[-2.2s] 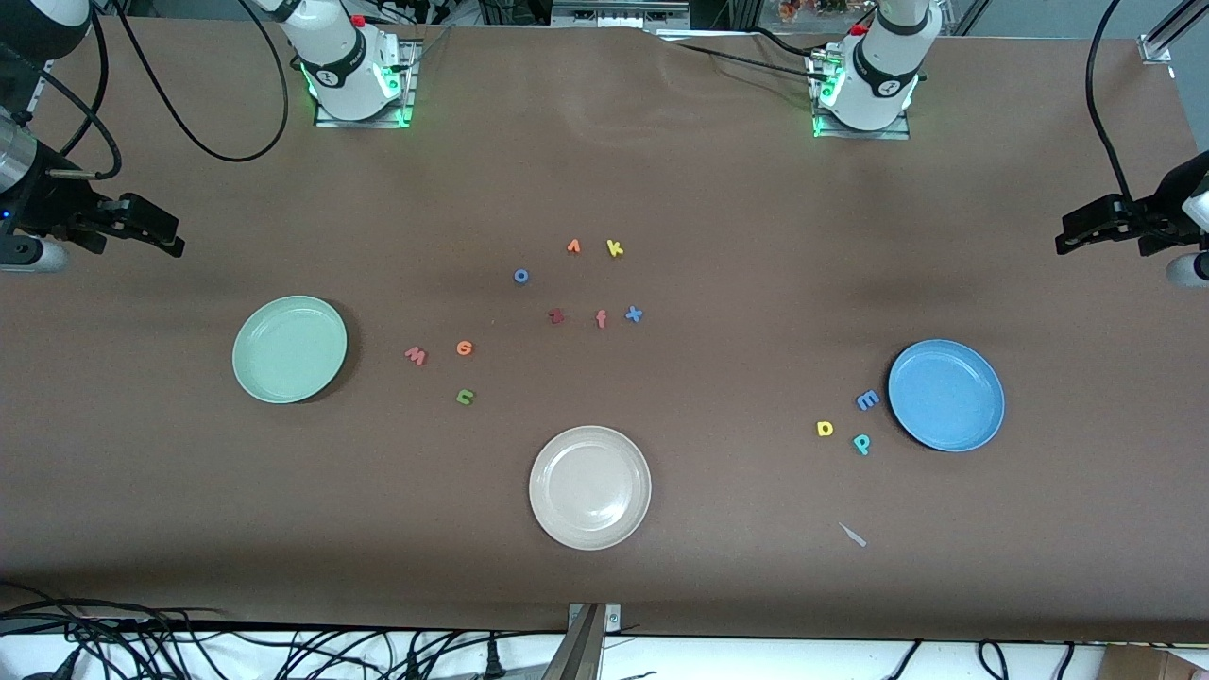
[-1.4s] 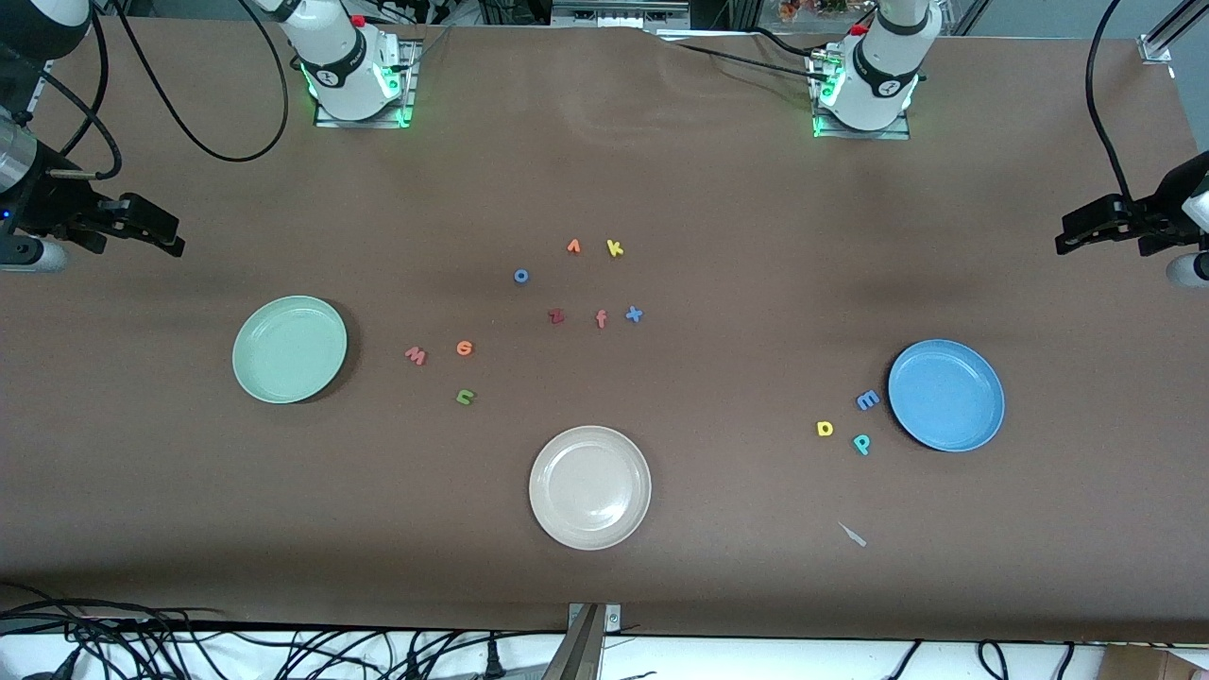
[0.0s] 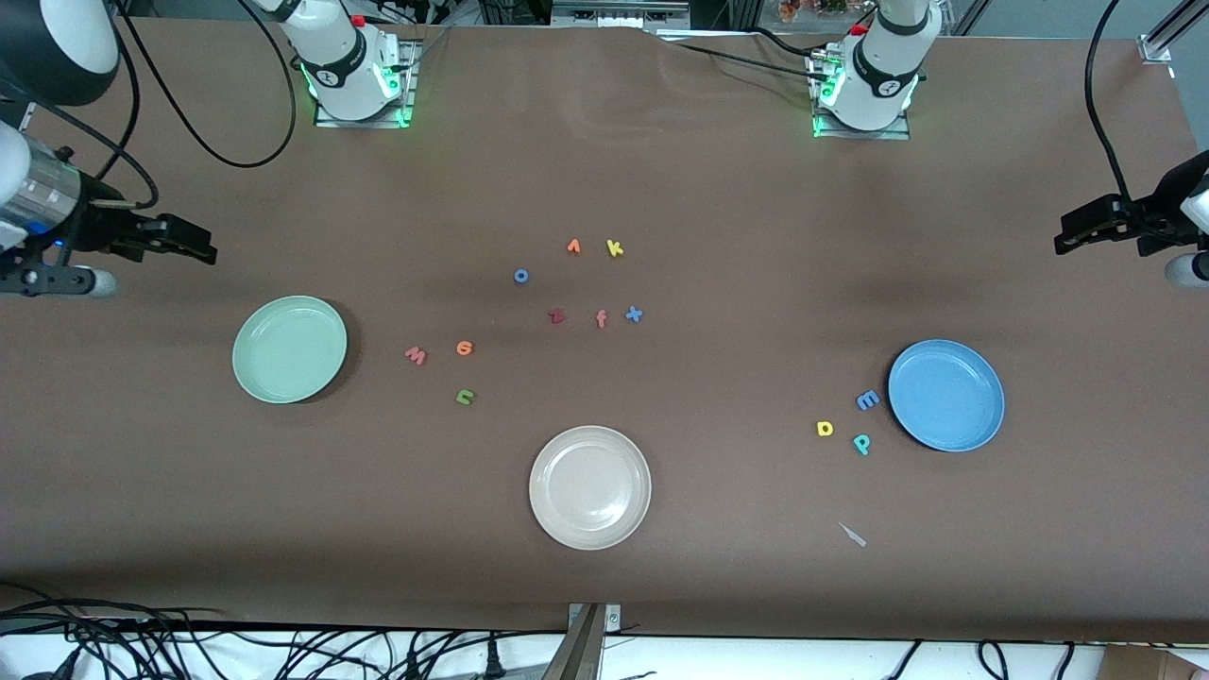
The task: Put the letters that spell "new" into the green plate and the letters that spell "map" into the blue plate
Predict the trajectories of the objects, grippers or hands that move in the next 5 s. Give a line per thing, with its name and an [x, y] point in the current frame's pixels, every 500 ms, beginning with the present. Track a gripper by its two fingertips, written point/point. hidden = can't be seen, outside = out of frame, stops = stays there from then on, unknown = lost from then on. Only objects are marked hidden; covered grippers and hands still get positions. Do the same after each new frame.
robot's left gripper: [1058, 246]/[1135, 248] [1059, 254]/[1136, 256] [999, 309]/[1062, 313] [927, 355]/[986, 361] [833, 400]/[887, 406] [804, 421]/[856, 427] [797, 428]/[847, 434] [801, 426]/[839, 431] [805, 426]/[834, 430] [814, 428]/[829, 430] [818, 430]/[833, 432]
robot's right gripper: [145, 255]/[211, 257] [262, 274]/[326, 262] [318, 317]/[374, 293] [350, 328]/[398, 301] [375, 348]/[410, 320] [392, 359]/[418, 336] [405, 361]/[427, 341] [415, 355]/[425, 346] [355, 342]/[366, 333] [277, 336]/[289, 327] [281, 336]/[305, 319]

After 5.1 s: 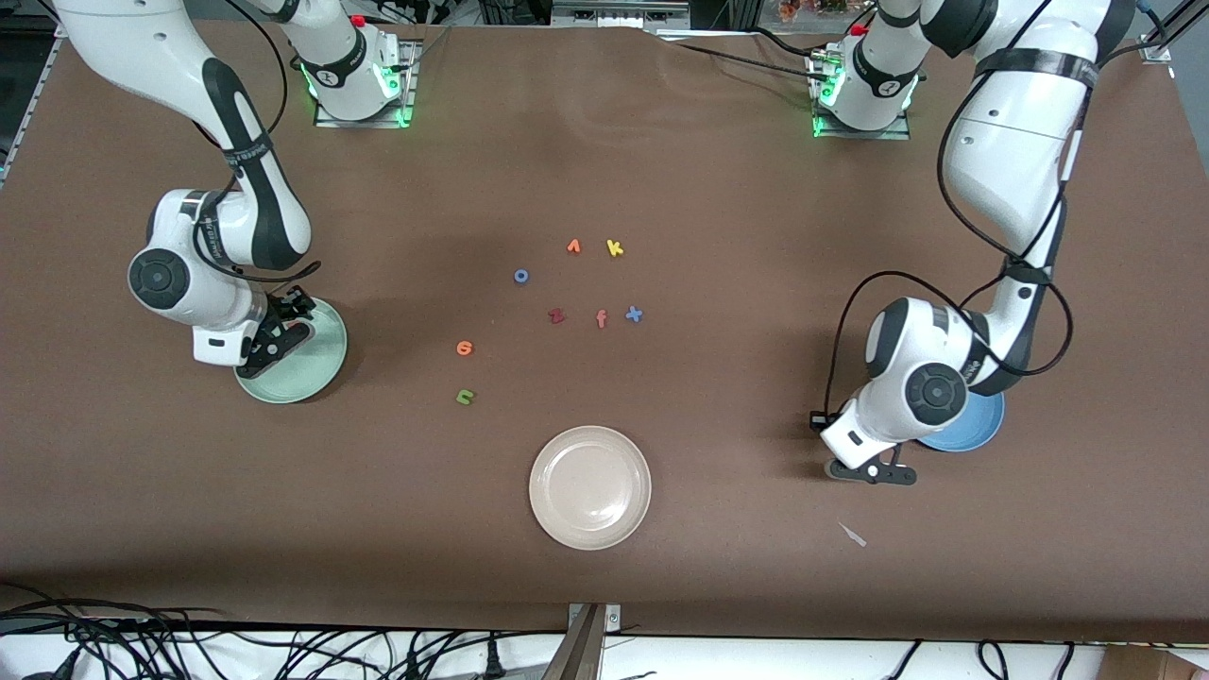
orange letter e: [465, 348] [465, 348] [465, 348] [465, 348] [465, 348] [465, 348] hidden [343, 347] [319, 344] stops
robot's left gripper: [824, 429]/[839, 431] [906, 414]/[922, 417] [949, 395]/[967, 402] [930, 393]/[978, 416] [868, 409]/[920, 431] [841, 425]/[889, 444] [836, 433]/[875, 448] [845, 439]/[869, 448] [855, 444]/[870, 449] [913, 424]/[930, 430] [960, 396]/[976, 404]
robot's right gripper: [277, 337]/[307, 316] [313, 335]/[353, 315] [394, 336]/[432, 337] [453, 335]/[486, 346] [449, 340]/[480, 351] [460, 347]/[473, 351] [416, 345]/[430, 348] [309, 347]/[325, 348] [296, 342]/[329, 341] [331, 346]/[375, 352] [420, 376]/[455, 392]

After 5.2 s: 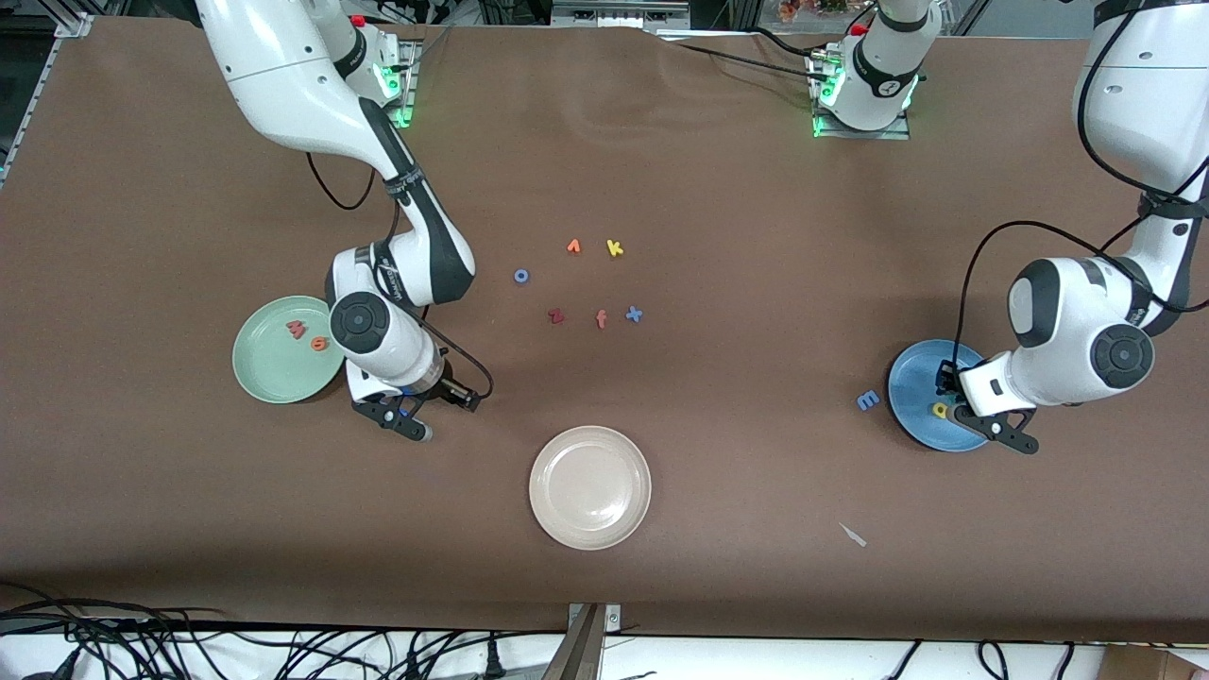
robot's left gripper: [942, 391]/[957, 398] [941, 382]/[986, 410] [873, 376]/[917, 413] [858, 376]/[895, 417] [861, 381]/[885, 430] [860, 386]/[882, 434] [862, 386]/[883, 434] [862, 384]/[884, 430] [859, 380]/[879, 424] [863, 388]/[878, 419] [866, 397]/[875, 413]
robot's right gripper: [437, 389]/[468, 404] [448, 391]/[477, 405] [459, 396]/[472, 401] [445, 388]/[458, 394] [382, 379]/[396, 383] [345, 377]/[360, 379] [297, 361]/[312, 362] [268, 354]/[282, 354] [257, 358]/[287, 357] [247, 362]/[299, 356] [261, 364]/[318, 358]

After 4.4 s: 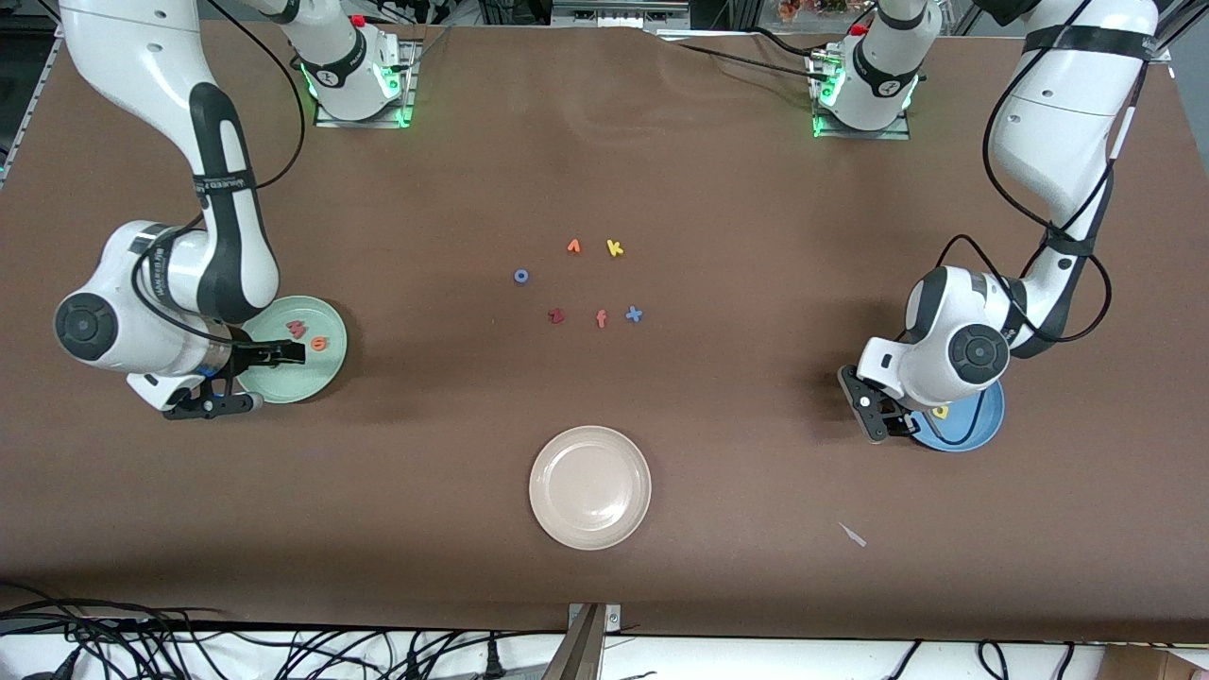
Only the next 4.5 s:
blue letter m: hidden hidden hidden hidden [988, 391] [970, 397] [956, 402] stops
robot's left gripper: [862, 387]/[878, 420] [865, 395]/[875, 414] [866, 399]/[874, 411] [897, 404]/[907, 416] [988, 389]/[1001, 399] [964, 379]/[990, 402] [1003, 384]/[1062, 407] [1059, 361]/[1131, 361] [1004, 257]/[1081, 265] [986, 252]/[1060, 261]
robot's right gripper: [248, 362]/[300, 357] [252, 365]/[308, 358] [310, 354]/[369, 355] [186, 289]/[249, 296] [136, 234]/[204, 239] [143, 244]/[212, 249] stops

